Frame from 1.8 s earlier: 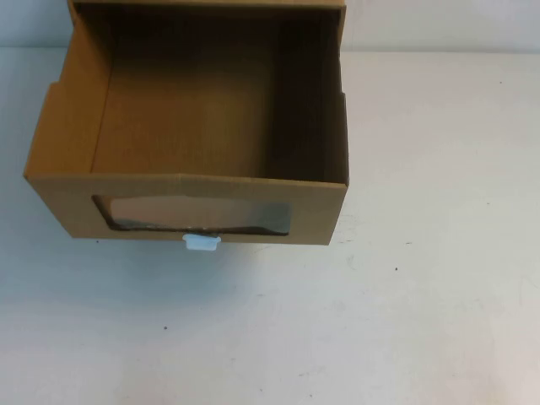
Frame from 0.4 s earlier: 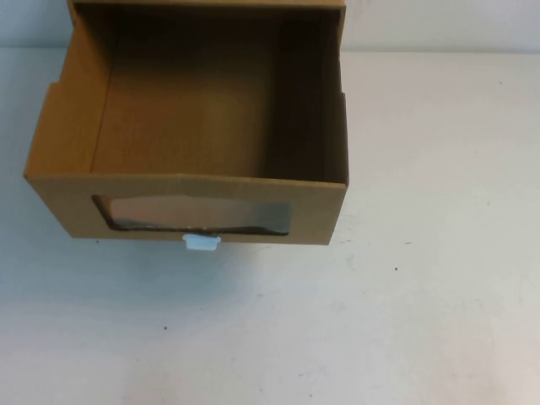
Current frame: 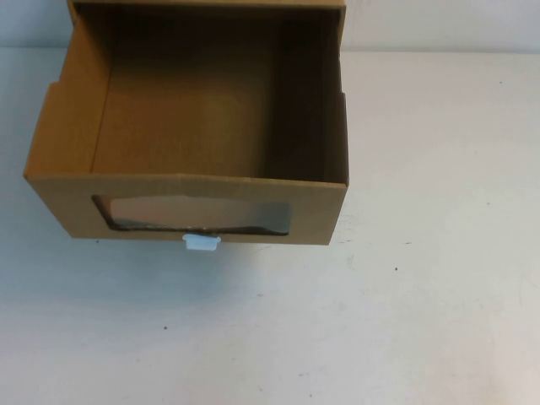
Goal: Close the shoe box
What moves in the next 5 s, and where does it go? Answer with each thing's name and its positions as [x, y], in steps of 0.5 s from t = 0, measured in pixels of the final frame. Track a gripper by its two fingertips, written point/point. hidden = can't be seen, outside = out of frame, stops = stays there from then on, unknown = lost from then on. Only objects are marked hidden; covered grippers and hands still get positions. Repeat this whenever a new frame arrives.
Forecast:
brown cardboard shoe box drawer: [192, 126] [192, 126] [192, 126] [192, 126] [192, 126] [192, 126] [192, 126] [192, 126] [193, 127] [197, 118] [202, 93]
black robot gripper: outside outside outside outside outside outside [536, 287]/[533, 307] [345, 289]/[350, 312] [200, 264]/[209, 286] [148, 202]/[157, 221] [164, 127]/[171, 145]

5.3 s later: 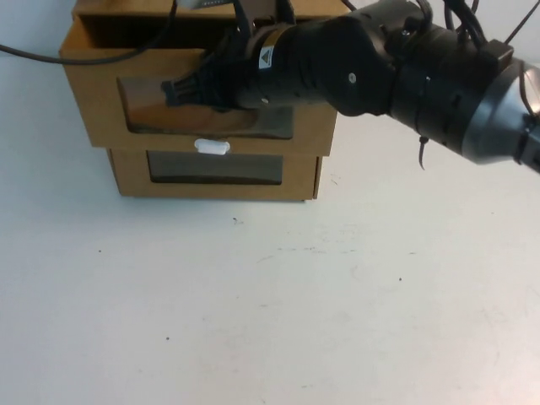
brown cardboard shoe box drawer: [204, 82] [207, 71] [208, 64] [210, 57] [211, 54] stops
black robot gripper: [164, 85]/[170, 103] [164, 63]/[169, 80] [159, 37]/[165, 54] [172, 16]/[176, 34] [190, 11]/[194, 31] [235, 8]/[240, 26] outside outside outside [533, 335]/[523, 350] [520, 368]/[510, 385]

